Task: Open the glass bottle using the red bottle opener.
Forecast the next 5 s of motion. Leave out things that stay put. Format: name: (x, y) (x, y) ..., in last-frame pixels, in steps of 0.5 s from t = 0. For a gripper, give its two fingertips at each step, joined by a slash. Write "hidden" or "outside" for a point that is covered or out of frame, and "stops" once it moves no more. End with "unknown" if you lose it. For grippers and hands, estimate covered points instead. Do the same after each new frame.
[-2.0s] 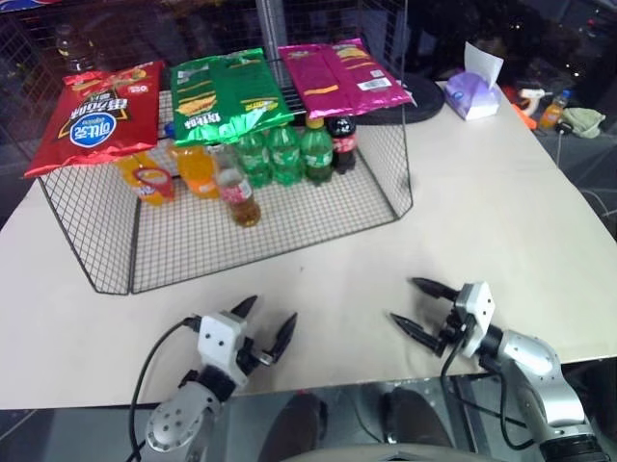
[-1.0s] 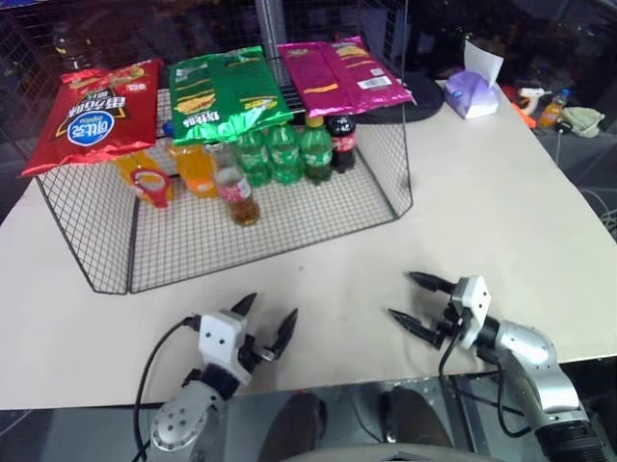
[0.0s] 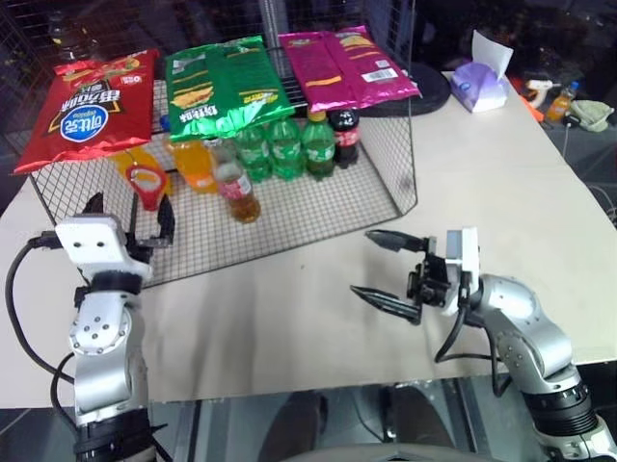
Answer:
red bottle opener: (147, 185) (143, 186) (146, 180) (199, 194) (252, 209) (308, 223) (327, 237) (331, 239) (331, 244) (350, 219) (376, 217)
left gripper: (101, 193)/(166, 193) (113, 173)/(173, 174) (144, 181)/(151, 180) (199, 196)/(206, 195) (255, 211)/(261, 210) (313, 224)/(318, 224) (331, 239)/(336, 240) (334, 240)/(339, 242) (334, 244)/(339, 246) (325, 255)/(335, 264) (262, 219)/(291, 227)
right gripper: (364, 233)/(349, 287) (364, 226)/(347, 279) (366, 231)/(350, 285) (364, 234)/(346, 278) (362, 237)/(342, 272) (346, 250)/(328, 276) (337, 258)/(323, 277) (333, 274)/(329, 280) (332, 281)/(328, 285) (346, 256)/(342, 259) (372, 250)/(368, 253)

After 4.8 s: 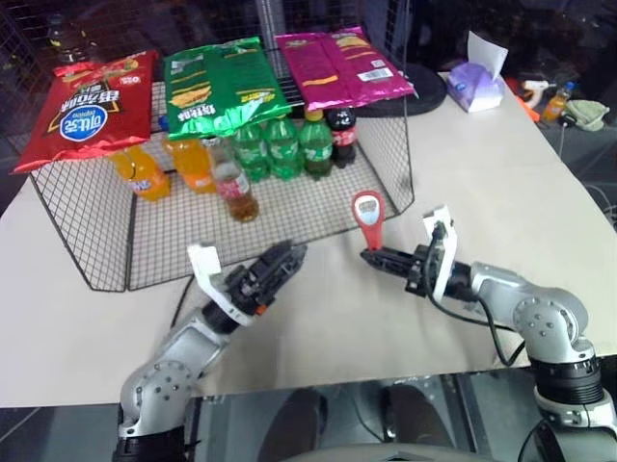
red bottle opener: (368, 218) (389, 217) (387, 218) (389, 214) (391, 210) (402, 202) (410, 198) stops
glass bottle: (233, 187) (233, 187) (233, 187) (241, 190) (249, 192) (282, 219) (300, 238) (301, 238) (304, 238) stops
red metal bottle cap: (211, 142) (211, 142) (211, 142) (218, 144) (225, 146) (262, 177) (284, 199) (285, 199) (293, 200) (298, 201) (299, 200)
left gripper: (292, 241)/(308, 244) (218, 186)/(265, 201) (192, 167)/(243, 176) (209, 177)/(258, 183) (226, 186)/(273, 189) (265, 211)/(308, 221) (285, 227)/(326, 242) (286, 228)/(327, 242) (289, 219)/(331, 240) (289, 207)/(331, 234) (290, 199)/(327, 222)
right gripper: (364, 251)/(361, 254) (384, 248)/(380, 251) (382, 248)/(378, 251) (383, 244)/(379, 247) (385, 240)/(380, 242) (395, 231)/(391, 234) (401, 227)/(397, 230) stops

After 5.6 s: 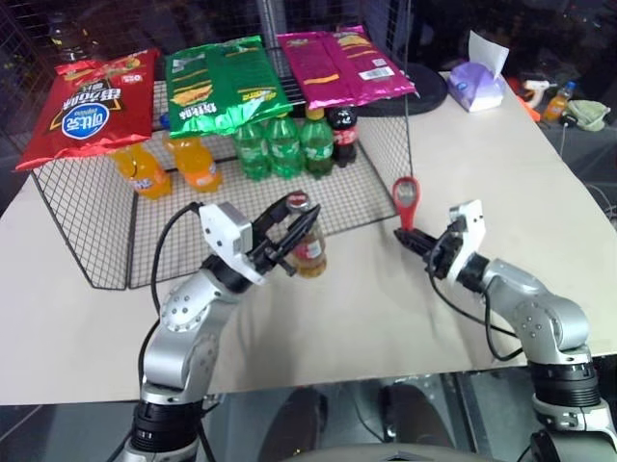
red bottle opener: (406, 201) (362, 186) (335, 193) (332, 196) (333, 196) (333, 196) (333, 196) (328, 194) (321, 194) stops
left gripper: (293, 193)/(320, 205) (295, 197)/(322, 209) (295, 197)/(322, 208) (293, 199)/(323, 214) (291, 202)/(324, 222) (291, 203)/(324, 224) (298, 200)/(322, 215) (299, 199)/(320, 212) stops
right gripper: (398, 229)/(393, 232) (372, 196)/(367, 203) (355, 191)/(351, 200) (353, 192)/(350, 201) (353, 192)/(350, 201) (354, 191)/(351, 201) (353, 191)/(350, 201) (349, 190)/(346, 201) (343, 190)/(341, 201) (344, 191)/(342, 202) (346, 178)/(348, 193)

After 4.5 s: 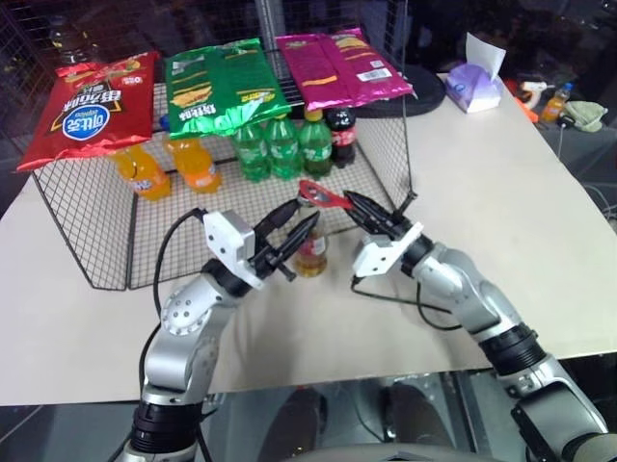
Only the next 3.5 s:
red bottle opener: (322, 195) (323, 192) (326, 169) (329, 147) (337, 143) (362, 196) (370, 243) (372, 276)
red metal bottle cap: (308, 195) (308, 193) (323, 238) (338, 282) (339, 282) stops
left gripper: (300, 199)/(320, 212) (300, 197)/(320, 209) (299, 197)/(320, 209) (299, 197)/(320, 210) (297, 200)/(331, 227) (288, 223)/(324, 255) (265, 257)/(300, 283) (243, 284)/(279, 306)
right gripper: (344, 191)/(342, 202) (346, 178)/(348, 193) (351, 152)/(353, 167) (357, 125)/(358, 142) (364, 125)/(365, 142) (379, 195)/(377, 205) (410, 236)/(396, 255) (437, 260)/(412, 289)

